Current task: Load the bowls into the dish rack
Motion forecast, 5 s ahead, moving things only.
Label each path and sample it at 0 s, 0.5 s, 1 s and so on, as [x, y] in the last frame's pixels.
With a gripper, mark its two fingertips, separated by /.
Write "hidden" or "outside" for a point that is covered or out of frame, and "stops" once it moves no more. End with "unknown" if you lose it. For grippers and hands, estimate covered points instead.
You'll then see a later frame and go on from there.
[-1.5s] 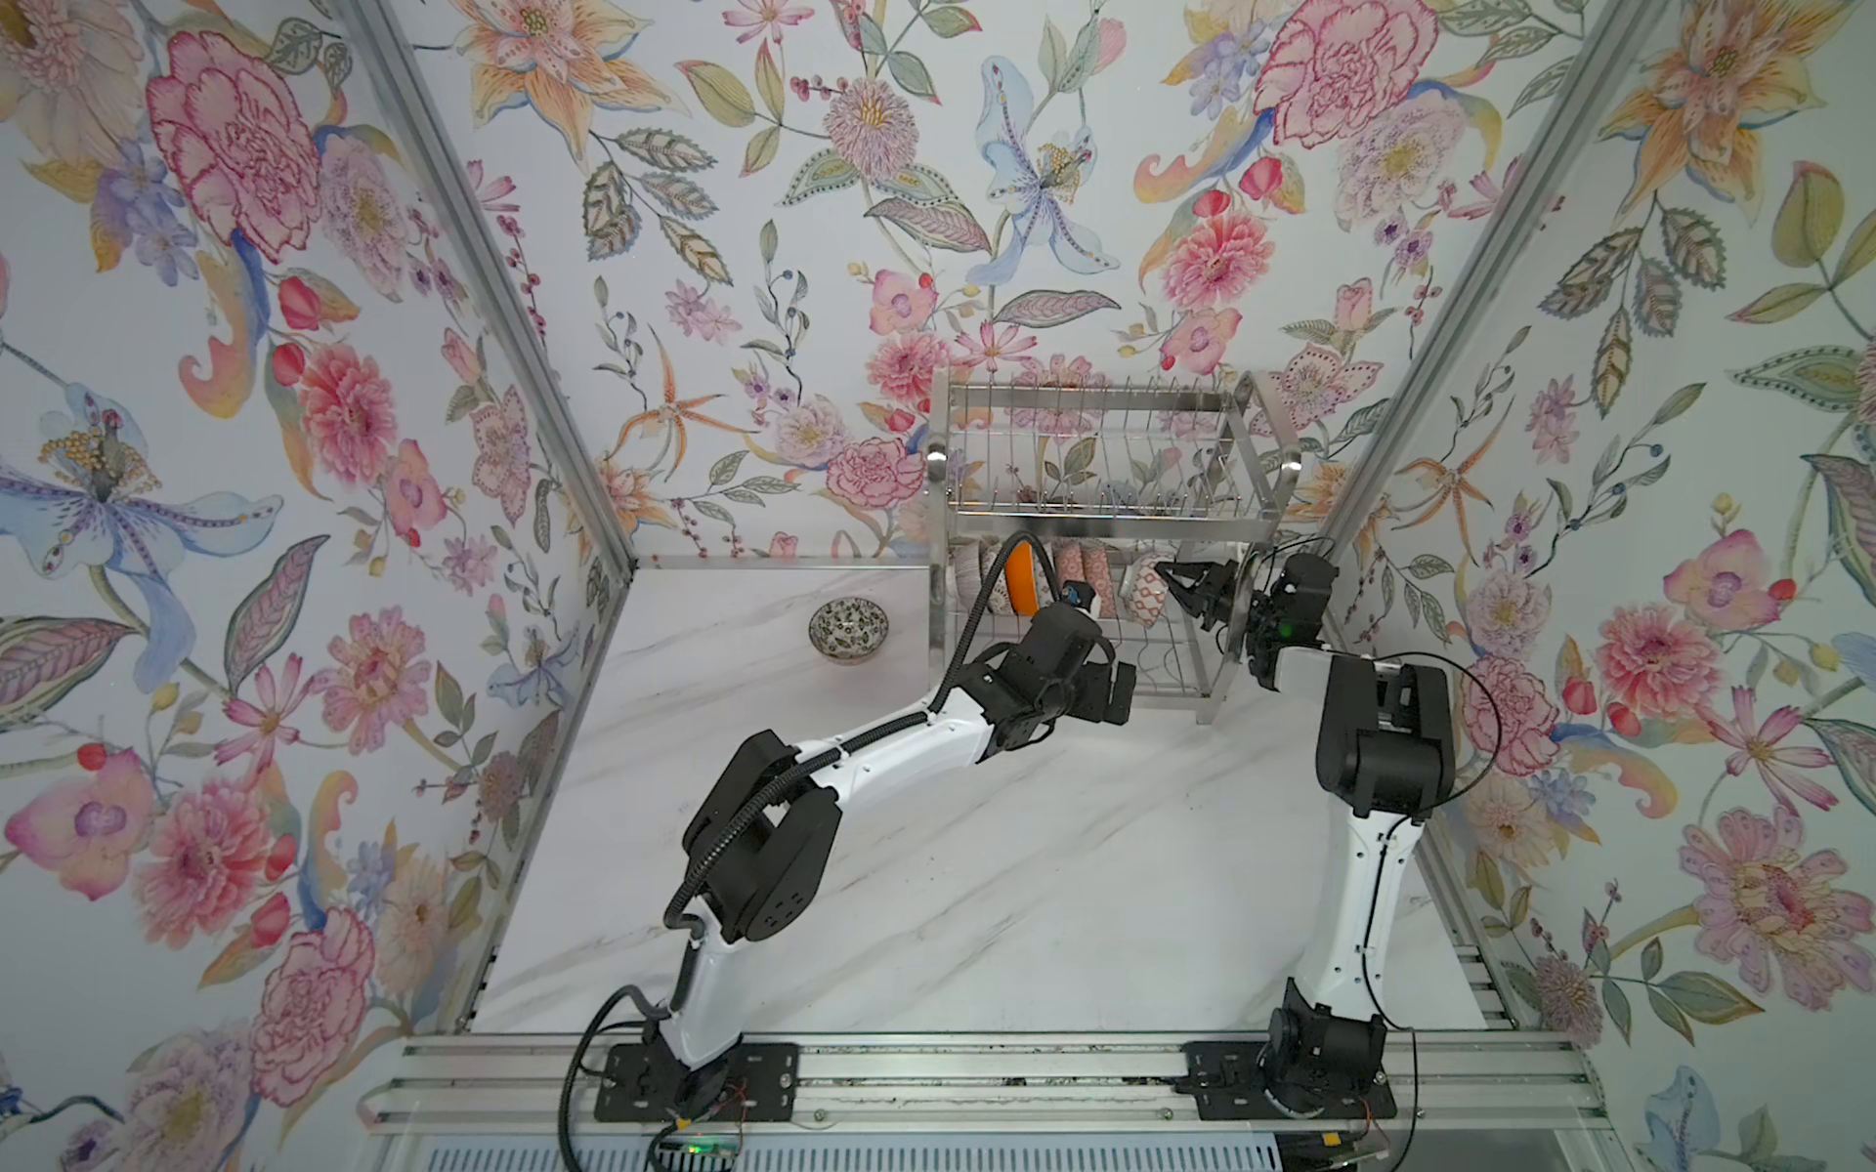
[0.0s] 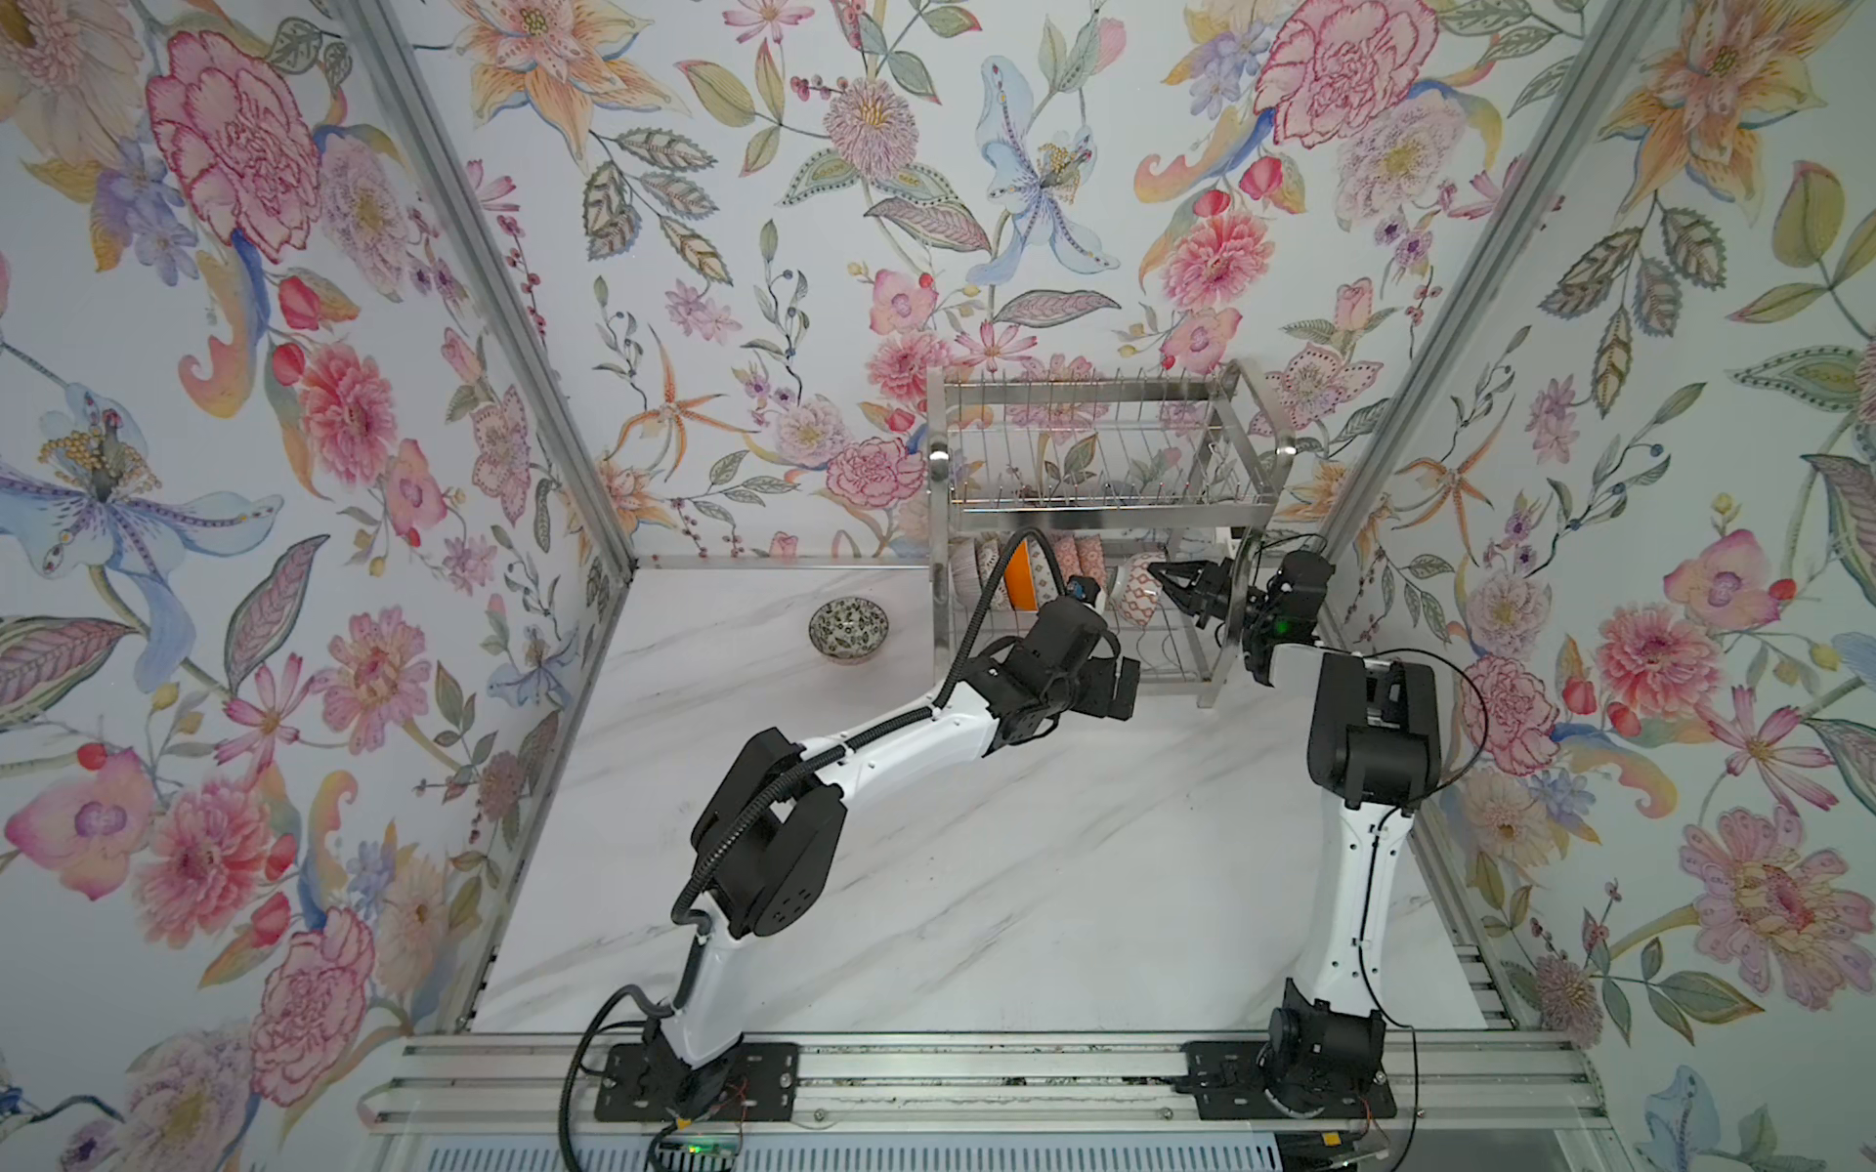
left gripper: [1134, 662]/[1126, 712] [1127, 671]/[1119, 720] [1120, 679]/[1111, 729] [1122, 676]/[1113, 725] [1123, 674]/[1114, 724] [1123, 674]/[1114, 724] [1120, 676]/[1111, 726] [1089, 684]/[1078, 737] [923, 643]/[925, 693] [864, 624]/[871, 657] [838, 618]/[848, 637]
right gripper: [1149, 565]/[1161, 586] [1152, 570]/[1165, 590] [1155, 574]/[1169, 594] [1149, 570]/[1163, 591] [1141, 568]/[1156, 589] [1138, 568]/[1152, 589] [1153, 558]/[1149, 579] [1256, 539]/[1251, 559] [1279, 600]/[1276, 626] [1263, 635]/[1258, 668] [1248, 655]/[1241, 694]

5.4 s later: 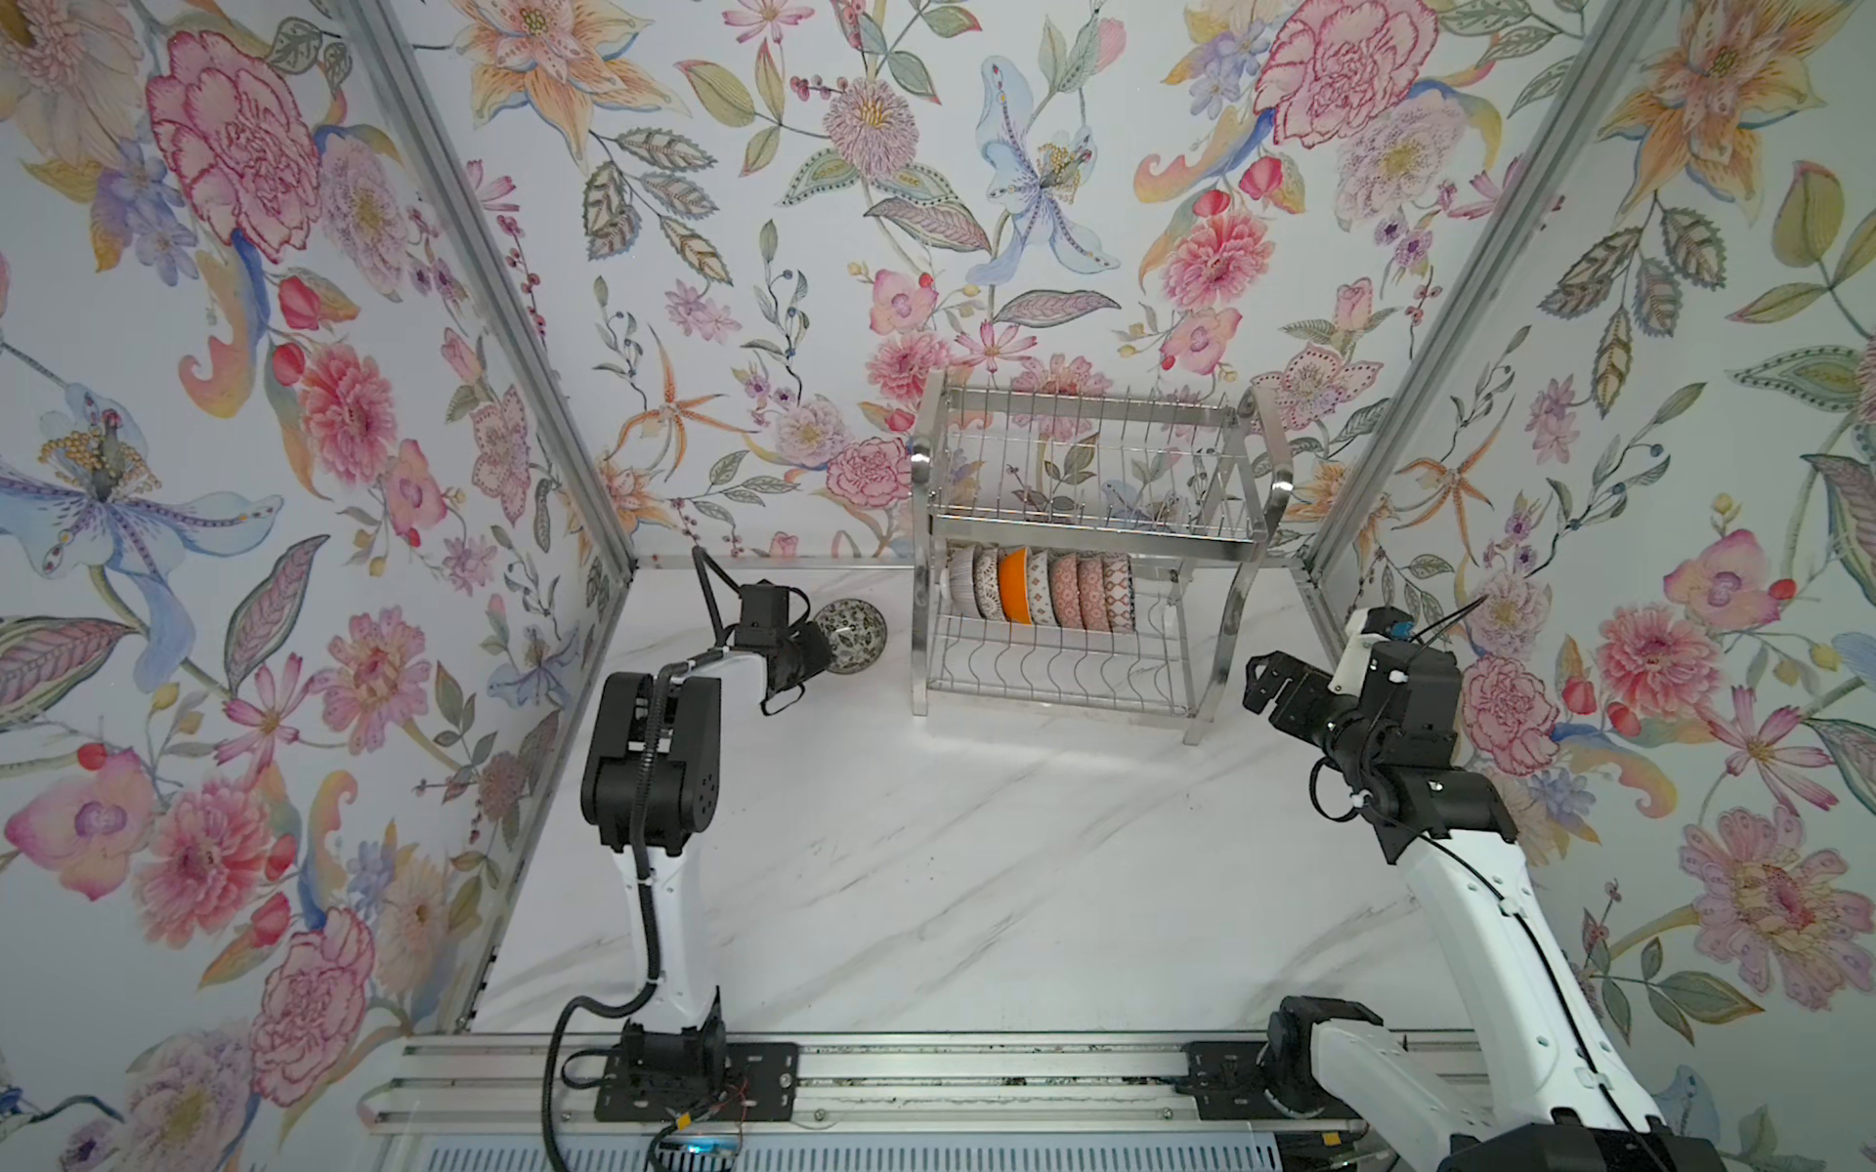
pink bowl with dark floral interior: [847, 636] [911, 711] [974, 762] [1026, 769] [1078, 776] [1098, 784] [1190, 773] [1268, 701] [1275, 607] [1199, 576] [1175, 585]
left gripper: [821, 627]/[832, 648] [881, 695]/[890, 721] [919, 724]/[928, 751] [916, 687]/[932, 708] [913, 650]/[936, 665] [901, 667]/[929, 680] [937, 674]/[962, 692] [979, 669]/[1003, 689] [1007, 671]/[1033, 689] stops
right gripper: [1254, 659]/[1246, 700] [1254, 672]/[1244, 711] [1231, 694]/[1221, 731] [1172, 730]/[1167, 765] [1114, 765]/[1112, 798] [1063, 779]/[1070, 812] [1153, 747]/[1157, 781] [1247, 664]/[1252, 693] [1270, 575]/[1283, 596] [1213, 557]/[1219, 578] [1184, 563]/[1194, 583]

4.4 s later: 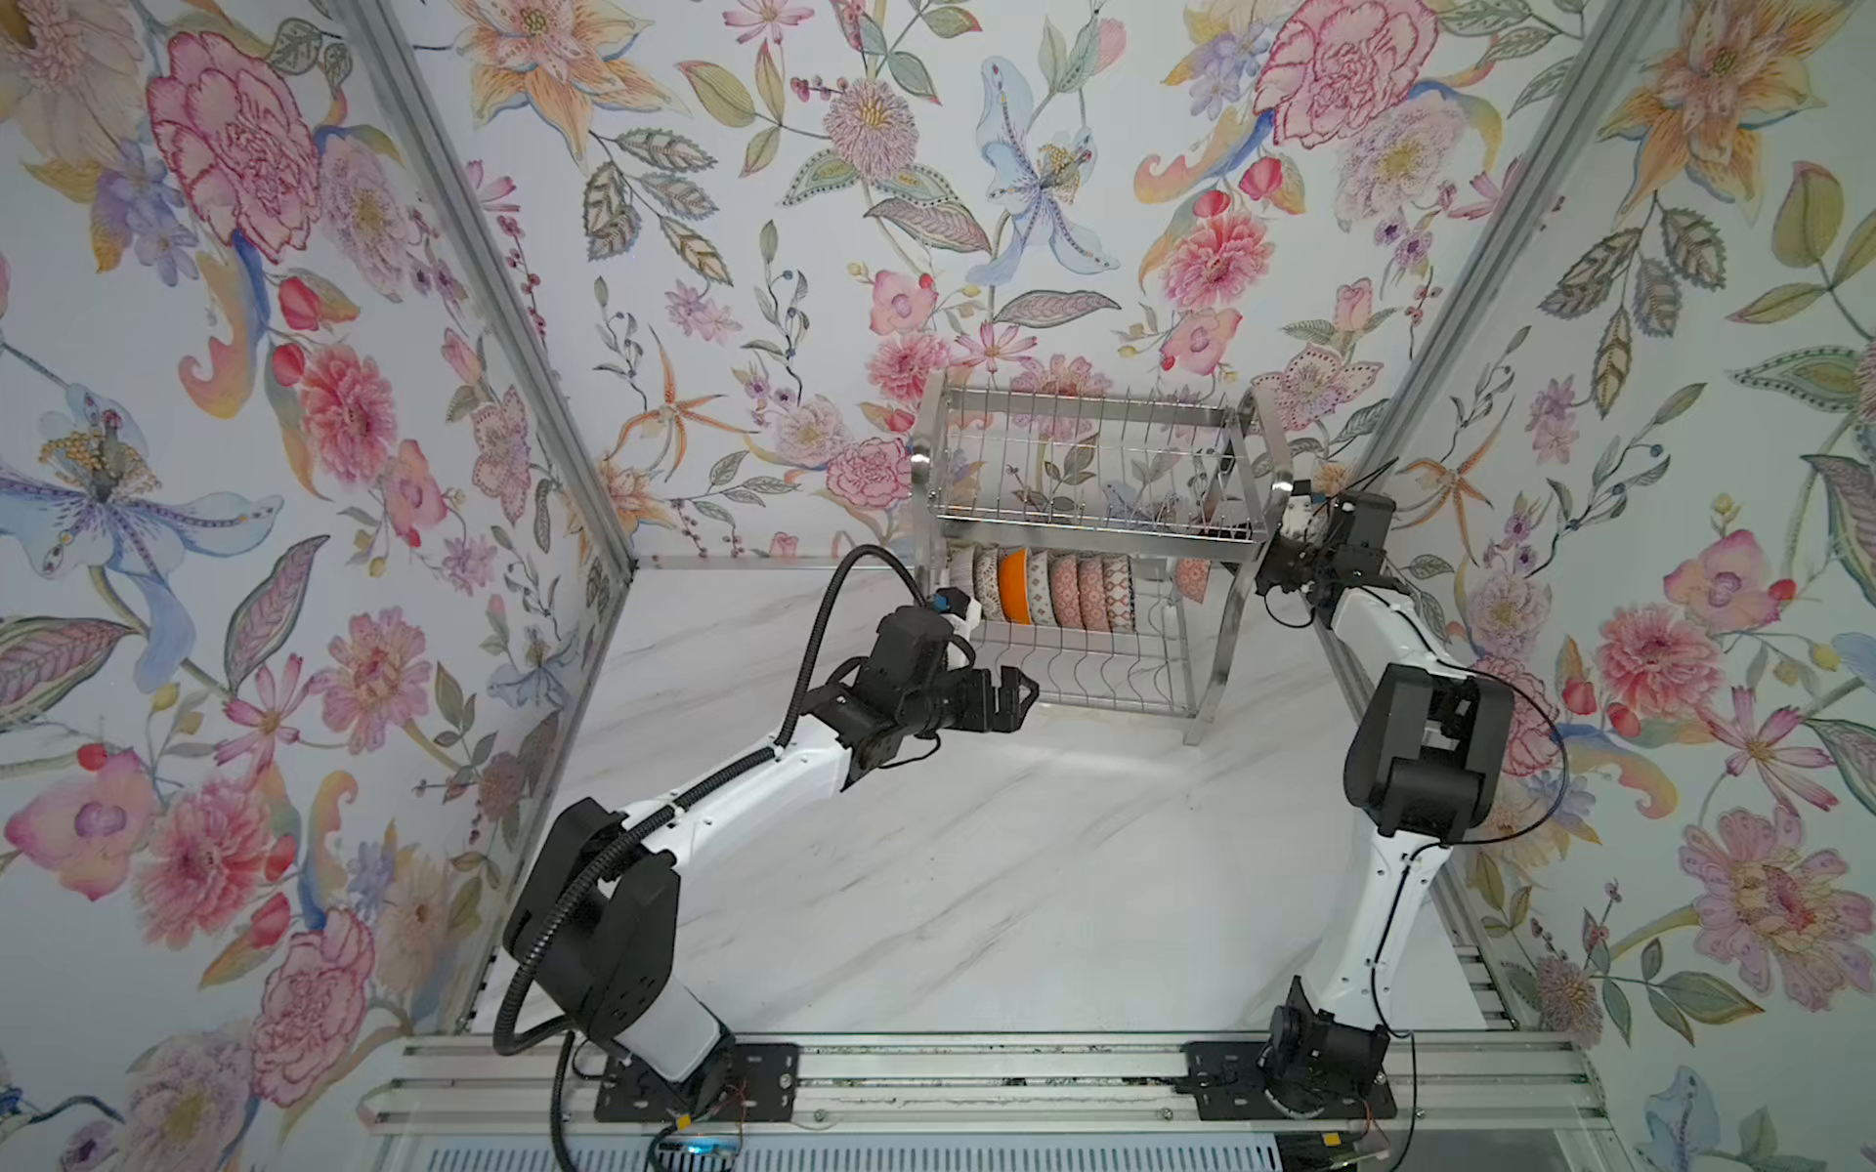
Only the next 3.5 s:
pink bowl with dark floral interior: [1202, 574] [1178, 584] [1155, 594] stops
left gripper: [1011, 671]/[1038, 689] [1010, 672]/[1036, 690] [1009, 674]/[1035, 691] [971, 660]/[996, 676] [861, 635]/[867, 648] [761, 661]/[722, 674] [754, 682]/[697, 691] [746, 703]/[672, 708]
right gripper: [1216, 557]/[1222, 577] [1188, 562]/[1198, 583] [1159, 568]/[1173, 588] [1188, 558]/[1186, 593] [1280, 543]/[1264, 594] [1277, 594]/[1279, 624] [1241, 647]/[1240, 685] [1205, 701]/[1201, 746]

